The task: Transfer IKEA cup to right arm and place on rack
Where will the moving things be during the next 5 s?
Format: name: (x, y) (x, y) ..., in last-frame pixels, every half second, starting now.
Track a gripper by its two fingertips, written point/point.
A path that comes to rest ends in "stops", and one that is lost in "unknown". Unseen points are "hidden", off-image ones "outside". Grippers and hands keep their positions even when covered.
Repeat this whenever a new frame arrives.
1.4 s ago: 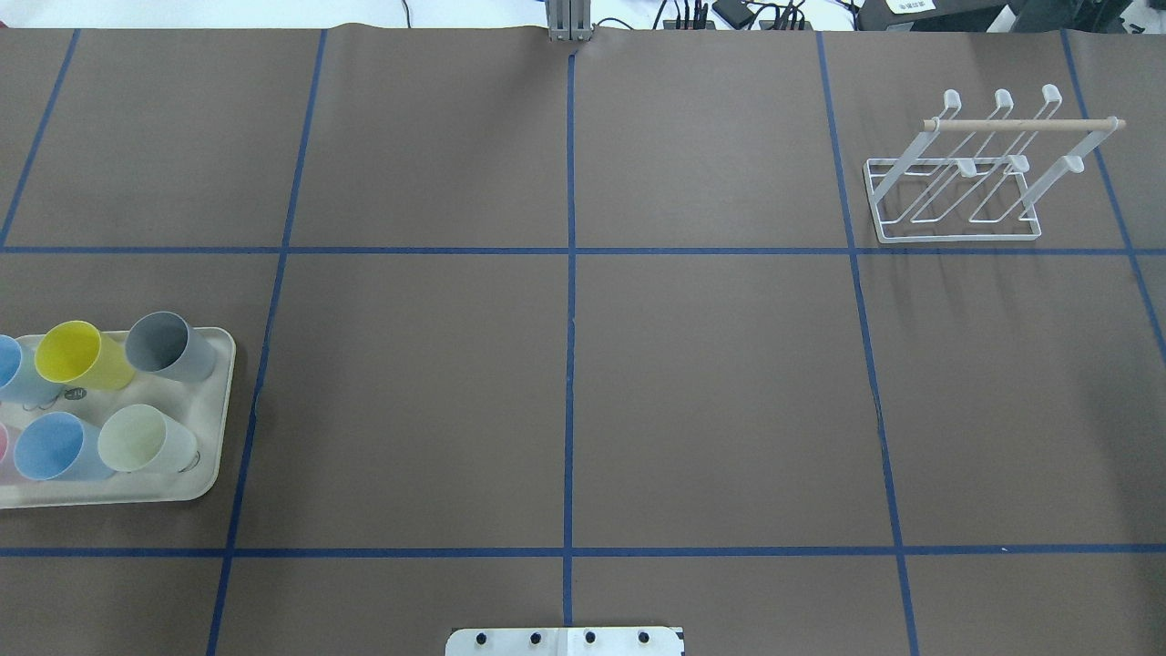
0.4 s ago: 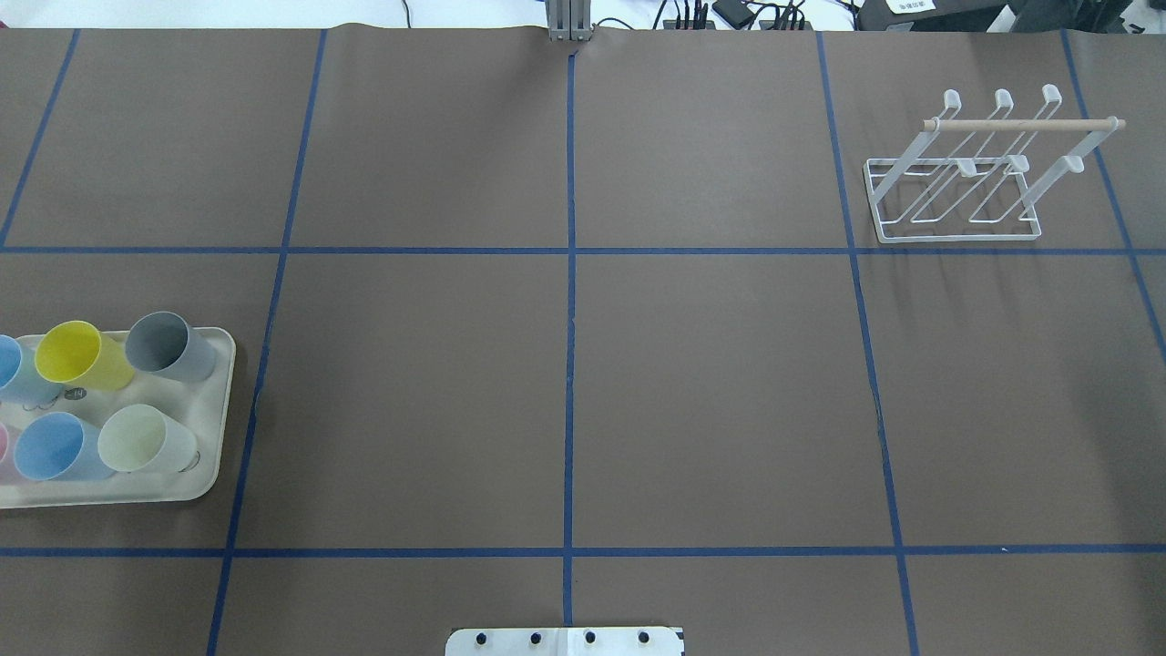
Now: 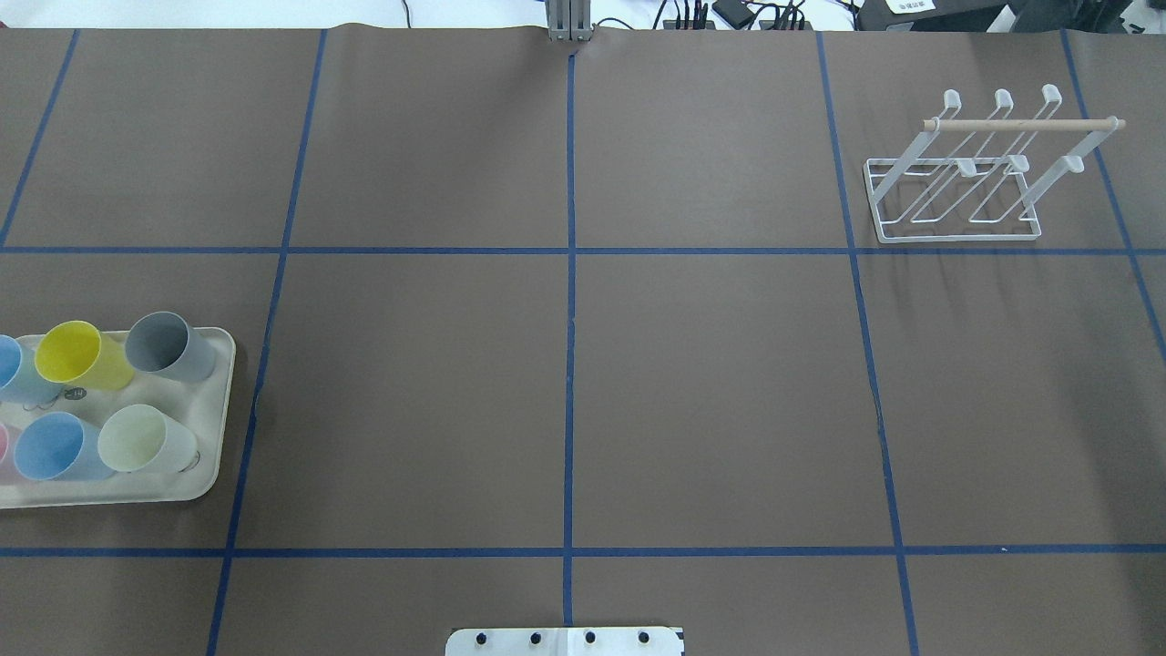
yellow cup: (84, 355) (84, 355) (84, 355) (84, 355) (84, 355) (84, 355) (84, 358) (84, 360) (84, 363) (81, 335) (42, 260)
robot's left gripper: outside outside outside outside outside outside/(32, 335) (22, 317)/(57, 360) (52, 339)/(68, 358) (61, 342)/(68, 351) (63, 322)/(64, 322) (5, 245)/(6, 245)
robot's right gripper: outside outside outside outside (1116, 325)/outside (1030, 333)/(1090, 324) (1014, 334)/(1072, 324) (1014, 334)/(1072, 324) (1014, 334)/(1071, 324) (985, 311)/(1040, 299) (932, 259)/(988, 243)

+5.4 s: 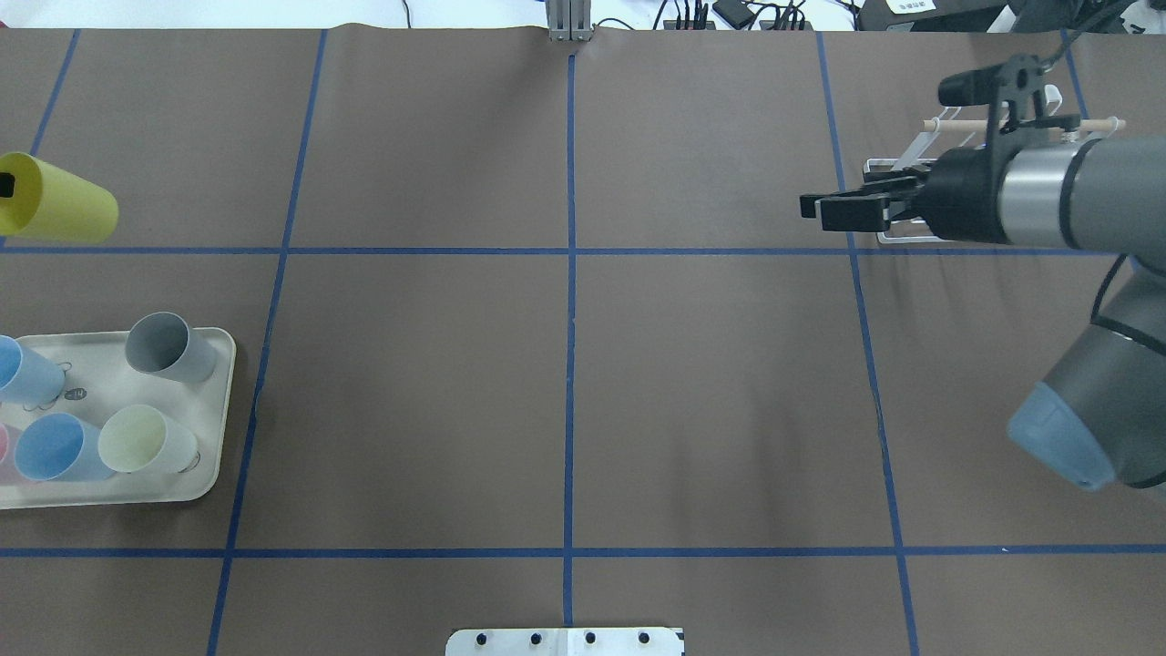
yellow cup: (55, 199) (101, 183) (331, 226) (434, 283) (506, 337) (524, 341) (531, 352) (537, 362) stops
robot's left gripper: (12, 186)/(13, 186) (131, 178)/(132, 178) (289, 223)/(290, 222) (405, 284)/(406, 284) (467, 328)/(468, 328) (489, 335)/(490, 335) (502, 352)/(503, 352) stops
robot's right gripper: (804, 208)/(863, 186) (661, 275)/(720, 231) (581, 355)/(632, 293) (554, 395)/(593, 321) (546, 413)/(583, 334) (541, 423)/(577, 342) (540, 424)/(576, 343) (539, 425)/(575, 344) (538, 424)/(571, 348) stops

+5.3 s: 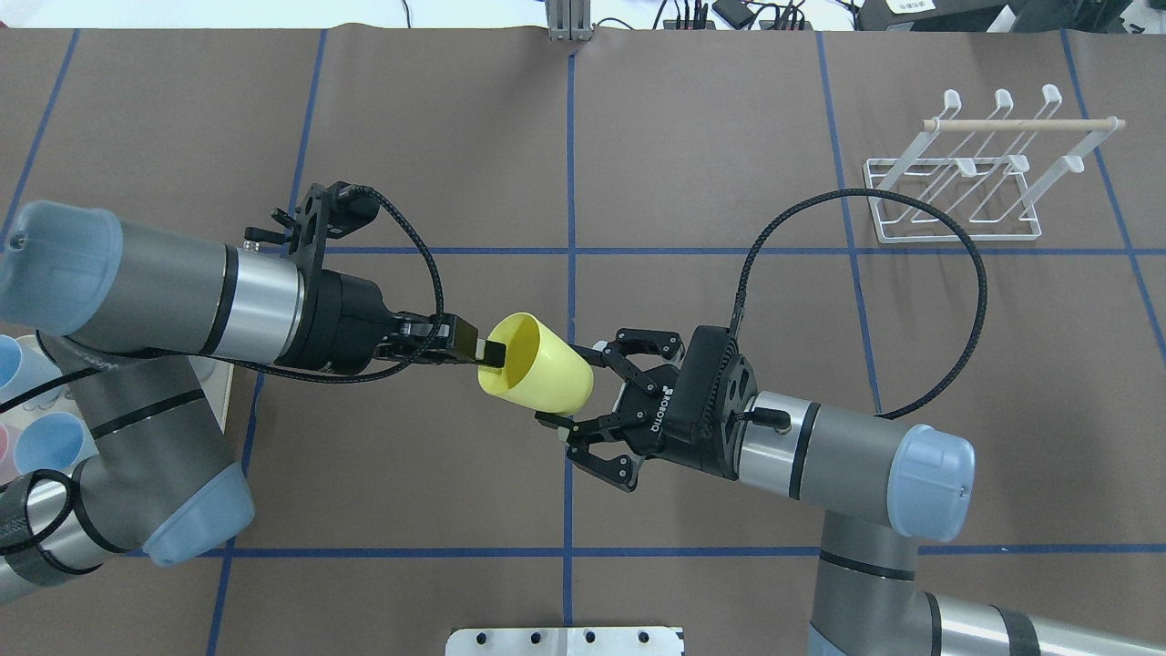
yellow cup: (534, 364) (542, 354) (563, 328) (622, 260) (717, 183) (858, 100) (1002, 38) (1038, 43) (1032, 61) (1021, 75) hidden
robot's left gripper: (502, 355)/(504, 355) (485, 349)/(508, 348) (408, 314)/(457, 314) (292, 277)/(340, 283) (134, 246)/(182, 266) (77, 247)/(125, 272) stops
robot's right gripper: (538, 414)/(564, 356) (543, 413)/(568, 356) (564, 380)/(589, 325) (622, 306)/(649, 256) (714, 228)/(739, 180) (887, 133)/(904, 73) (1065, 46)/outside (1120, 35)/outside (1109, 49)/(1079, 3) (1101, 57)/(1070, 14) (1087, 69)/(1056, 27)

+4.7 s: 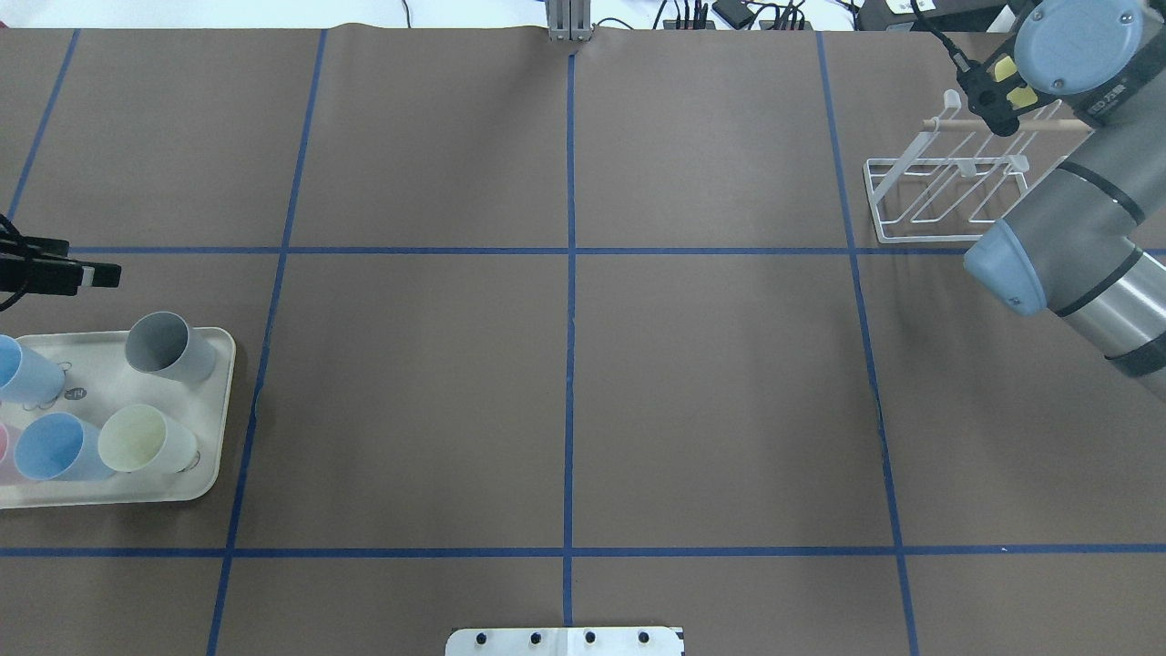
yellow cup: (1017, 82) hidden hidden hidden hidden (987, 115) (987, 115) (987, 115) (987, 115) (987, 115) hidden
robot's left gripper: (70, 252)/(118, 277) (70, 252)/(118, 277) (70, 253)/(118, 277) (71, 253)/(119, 277) (71, 253)/(119, 277) (70, 253)/(118, 278) (38, 256)/(91, 285) (32, 268)/(91, 298) (77, 300)/(136, 328) (97, 321)/(155, 348) (128, 336)/(163, 352)
robot's right gripper: (1094, 62)/(1063, 20) (1085, 73)/(1054, 32) (1075, 87)/(1044, 47) (1065, 96)/(1034, 57) (1063, 97)/(1028, 54) (1051, 93)/(1013, 37) (979, 117)/(970, 42) (893, 152)/(920, 73) (824, 179)/(870, 113) (799, 194)/(847, 133) (797, 196)/(844, 135)

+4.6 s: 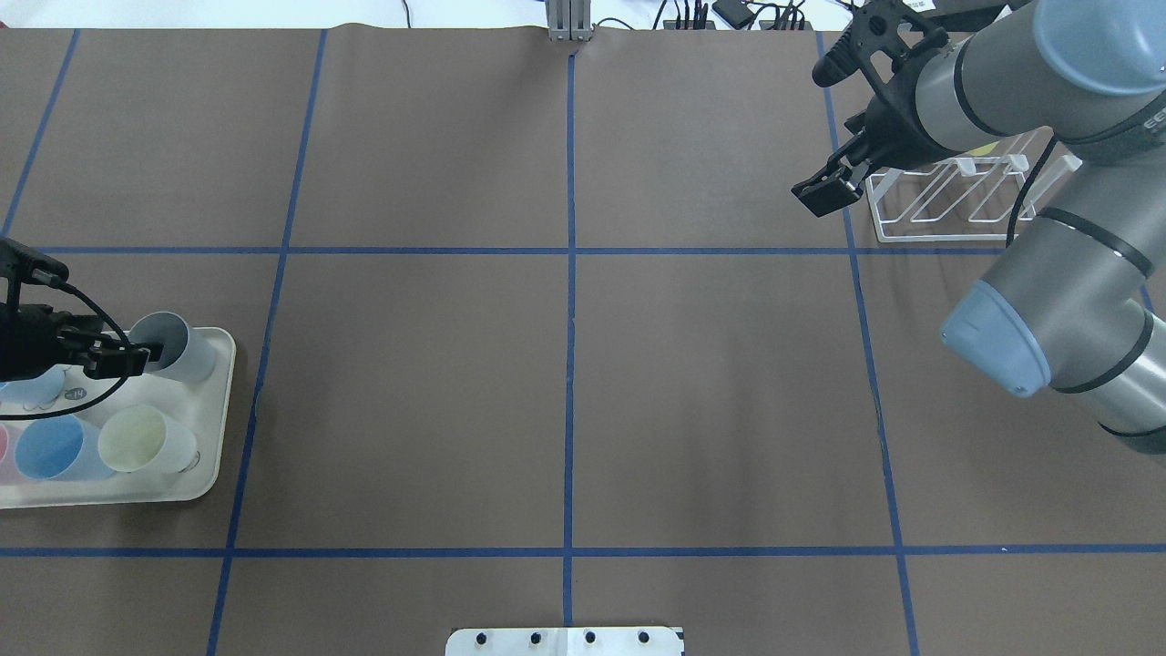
grey cup: (171, 348) (172, 347) (173, 346) (185, 338) (271, 295) (363, 277) (463, 294) (530, 308) (547, 318) (552, 327) (554, 330)
robot's left gripper: (101, 323)/(158, 351) (131, 337)/(162, 352) (146, 344)/(147, 344) (134, 315)/(135, 315) (196, 278)/(197, 278) (343, 262)/(343, 262) (453, 286)/(454, 286) (492, 298)/(493, 298) (508, 310)/(509, 310) (512, 317)/(513, 317) (513, 320)/(514, 320)
robot's right gripper: (798, 195)/(846, 134) (796, 197)/(843, 136) (790, 204)/(837, 143) (771, 218)/(815, 156) (702, 262)/(735, 197) (639, 319)/(662, 251) (600, 356)/(621, 284) (573, 390)/(592, 313) (563, 397)/(582, 316) stops

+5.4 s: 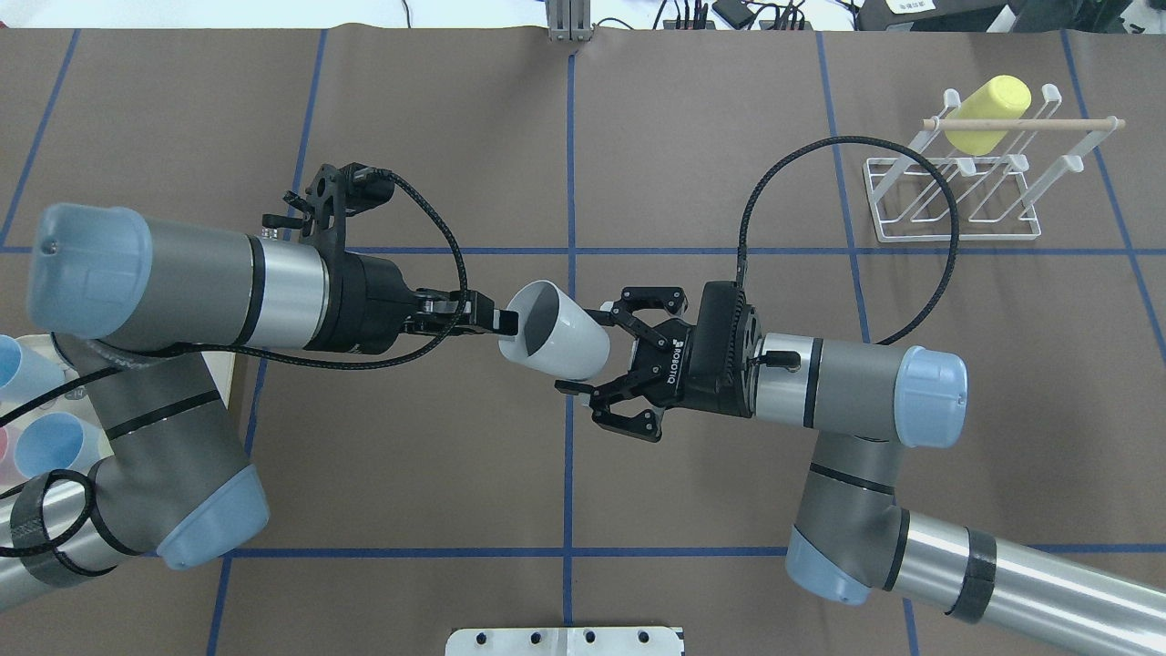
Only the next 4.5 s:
grey cup: (554, 332) (556, 333) (568, 320) (613, 277) (694, 220) (833, 148) (1020, 69) (1103, 57) (1097, 64) (1090, 70)
robot's left gripper: (514, 323)/(515, 323) (514, 324)/(515, 324) (488, 321)/(527, 319) (414, 303)/(469, 298) (266, 293)/(317, 305) (217, 295)/(269, 314) (177, 284)/(231, 304) (152, 278)/(207, 301) stops
robot's right gripper: (557, 386)/(575, 316) (555, 379)/(570, 322) (559, 378)/(574, 322) (606, 334)/(623, 282) (684, 266)/(705, 220) (838, 188)/(856, 135) (1049, 91)/(1049, 30) outside/(1151, 12) outside/(1158, 12) outside/(1132, 9)

